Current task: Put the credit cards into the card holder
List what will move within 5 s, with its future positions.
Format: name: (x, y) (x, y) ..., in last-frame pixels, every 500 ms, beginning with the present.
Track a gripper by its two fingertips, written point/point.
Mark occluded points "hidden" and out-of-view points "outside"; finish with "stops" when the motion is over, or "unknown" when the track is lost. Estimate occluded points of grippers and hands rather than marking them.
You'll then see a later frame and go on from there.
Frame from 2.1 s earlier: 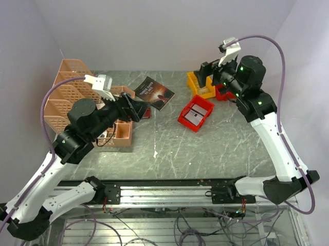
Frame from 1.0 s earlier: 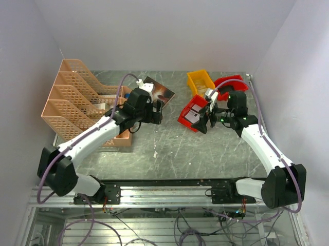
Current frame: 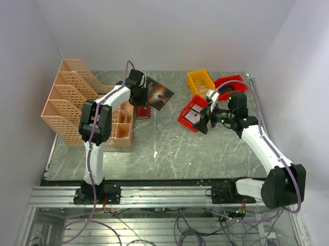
dark red card holder: (143, 111) (143, 111) (152, 122) (163, 135) (174, 144) (178, 147) (178, 147) (179, 147) (180, 147) stops
robot's left gripper: (142, 107)/(148, 107) (144, 108)/(149, 108) (147, 109)/(148, 109) (162, 127)/(162, 127) (178, 143)/(182, 143) (169, 145)/(173, 145) (170, 148)/(175, 148) (172, 151)/(175, 151) (173, 151)/(175, 151) (173, 149)/(175, 149) (175, 151)/(177, 151)
robot's right gripper: (192, 125)/(200, 112) (192, 126)/(200, 112) (192, 125)/(200, 112) (192, 126)/(200, 113) (189, 144)/(191, 127) (186, 149)/(185, 137) (183, 151)/(183, 143) (181, 148)/(181, 142) (181, 146)/(181, 144) stops

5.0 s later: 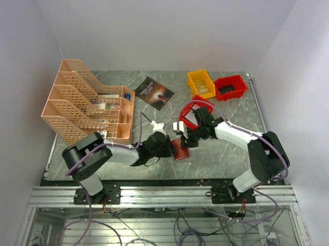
robot's right gripper: (181, 147)/(181, 146) (181, 147)/(181, 146) (183, 146)/(183, 144) (185, 149)/(184, 142) (185, 149)/(184, 144) (184, 149)/(184, 146) (185, 149)/(185, 147) (189, 153)/(187, 145) (186, 150)/(185, 147) stops

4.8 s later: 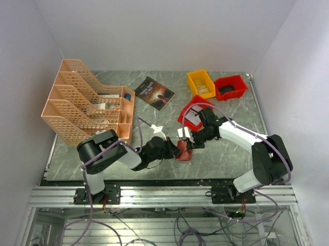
robot's left gripper: (181, 151)/(181, 151) (181, 152)/(181, 152) (181, 152)/(181, 152) (181, 152)/(181, 152) (182, 152)/(182, 152) (180, 152)/(181, 152) (172, 154)/(181, 155) (173, 151)/(185, 155) (176, 149)/(189, 154) (176, 150)/(184, 153) (177, 149)/(179, 150)
robot's right gripper: (187, 149)/(186, 148) (187, 155)/(185, 147) (185, 151)/(184, 150) (187, 151)/(187, 150) (191, 154)/(189, 147) (189, 151)/(189, 150) (189, 147)/(189, 147) (187, 147)/(187, 146) (186, 145)/(186, 144) stops

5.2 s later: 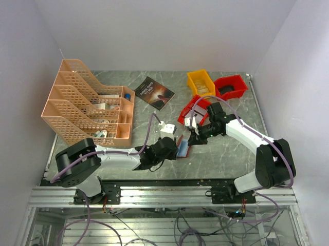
robot's left gripper: (176, 149)/(178, 150) (169, 156)/(170, 156) (168, 156)/(169, 156) (163, 157)/(169, 156) (162, 148)/(169, 147) (177, 150)/(187, 152) (177, 152)/(188, 153) (177, 153)/(184, 154) (177, 153)/(177, 153) stops
robot's right gripper: (188, 144)/(188, 143) (191, 140)/(191, 137) (188, 139)/(189, 135) (189, 146)/(189, 145) (187, 146)/(187, 145) (183, 146)/(184, 145) (184, 143)/(184, 142) (185, 141)/(185, 140) (185, 141)/(185, 140) (188, 145)/(188, 144) (189, 149)/(189, 148)

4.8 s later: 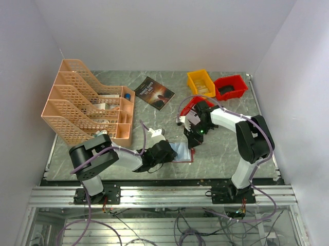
robot's left gripper: (176, 153)/(176, 153) (176, 153)/(176, 153) (177, 153)/(177, 153) (177, 153)/(177, 153) (177, 153)/(177, 153) (179, 154)/(179, 154) (172, 153)/(179, 152) (164, 148)/(172, 147) (170, 152)/(172, 152) (176, 153)/(176, 153) (167, 148)/(171, 148)
robot's right gripper: (189, 148)/(189, 148) (188, 149)/(188, 148) (189, 148)/(189, 148) (189, 147)/(189, 147) (187, 149)/(187, 148) (184, 149)/(184, 149) (179, 149)/(179, 149) (173, 151)/(173, 150) (170, 152)/(170, 151) (181, 140)/(181, 139) (191, 129)/(192, 126)

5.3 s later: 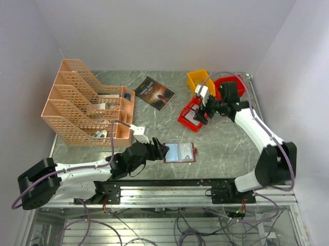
robot's right gripper: (193, 118)/(199, 105) (193, 114)/(198, 105) (194, 112)/(199, 104) (194, 113)/(199, 106) (196, 112)/(199, 107) (199, 105)/(201, 102) (196, 110)/(200, 105) stops

